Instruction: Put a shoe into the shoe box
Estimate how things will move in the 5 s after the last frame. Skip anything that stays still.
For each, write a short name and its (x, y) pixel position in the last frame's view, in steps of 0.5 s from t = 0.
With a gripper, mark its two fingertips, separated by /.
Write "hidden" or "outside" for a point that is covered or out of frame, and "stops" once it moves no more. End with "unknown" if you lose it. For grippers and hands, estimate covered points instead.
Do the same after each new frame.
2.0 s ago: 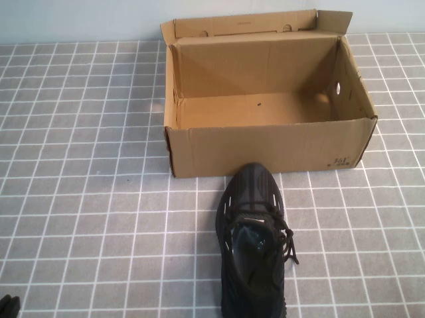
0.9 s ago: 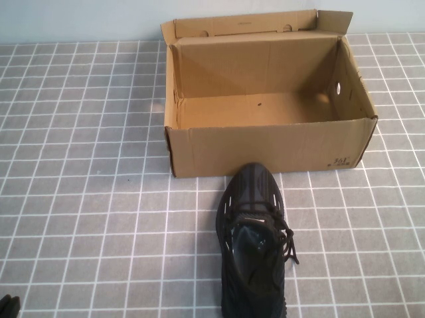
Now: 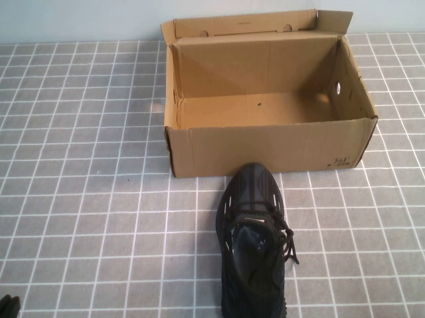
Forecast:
black sneaker: (252, 245) (252, 245) (252, 245) (252, 245) (252, 245) (253, 247) (257, 249) (262, 216) (243, 177) (233, 143) (234, 123)
robot's left gripper: (13, 302)/(13, 302) (13, 302)/(13, 302) (13, 302)/(13, 302) (13, 302)/(13, 302) (13, 302)/(13, 302) (13, 302)/(13, 302) (13, 302)/(13, 302) (13, 302)/(13, 302) (13, 302)/(13, 302) (7, 266)/(7, 266) (1, 237)/(1, 237)
robot's right gripper: outside outside (328, 187)/(328, 187) (256, 237)/(263, 206) (248, 230)/(255, 197) (251, 225)/(253, 212) (255, 220)/(255, 219) (267, 147)/(268, 146) (244, 79)/(244, 79) (232, 72)/(233, 72) (217, 52)/(218, 51)

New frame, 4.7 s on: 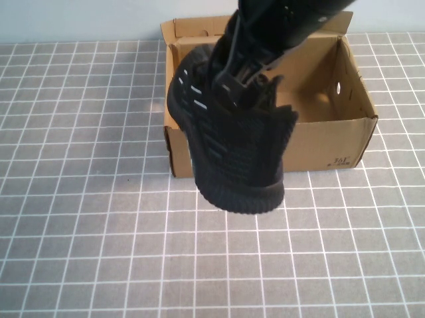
black sneaker: (230, 131) (236, 118) (240, 106) (249, 96) (264, 90) (269, 87) (271, 83) (266, 79) (276, 77) (277, 84) (275, 92)
robot's left gripper: outside (18, 206)/(18, 206) (127, 91)/(127, 91) (249, 81)/(255, 88) (249, 66)/(289, 99) (256, 62)/(295, 90) (256, 65)/(295, 92) (244, 56)/(281, 83) (239, 70)/(275, 95) (249, 74)/(264, 87) (253, 79)/(256, 82)
robot's right gripper: (230, 59)/(231, 58) (221, 52)/(222, 51) (253, 47)/(253, 47) (269, 41)/(270, 40) (281, 36)/(281, 35) (280, 36)/(280, 36) (278, 37)/(279, 37) (277, 37)/(277, 37) (278, 40)/(279, 40) (279, 40)/(279, 40) (272, 41)/(278, 38)

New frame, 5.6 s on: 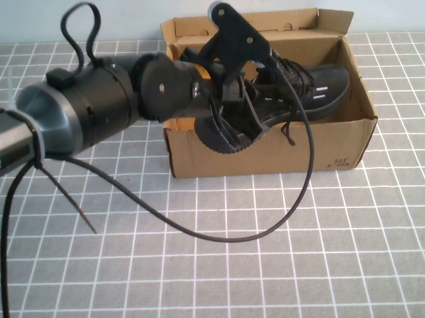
black sneaker: (272, 103) (243, 64) (267, 60) (261, 76) (262, 92) (259, 87) (257, 89) (252, 101) stops
robot's left gripper: (254, 90)/(257, 92) (228, 43)/(230, 46) (242, 39)/(243, 41) (237, 56)/(239, 59) (239, 76)/(240, 78) (236, 69)/(237, 71) (233, 72)/(234, 73) (231, 62)/(237, 76) (220, 21)/(238, 33) (200, 7)/(201, 7) outside
robot's right gripper: outside (409, 19)/(409, 19) outside outside outside outside outside outside outside outside outside

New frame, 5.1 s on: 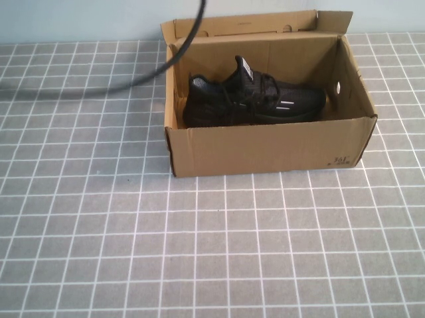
robot's left gripper: outside outside (18, 248)/(18, 248) (33, 269)/(33, 269) (35, 271)/(35, 271) (35, 271)/(35, 271) (35, 271)/(35, 271) (36, 272)/(36, 272) outside (4, 300)/(4, 300) (4, 300)/(4, 300)

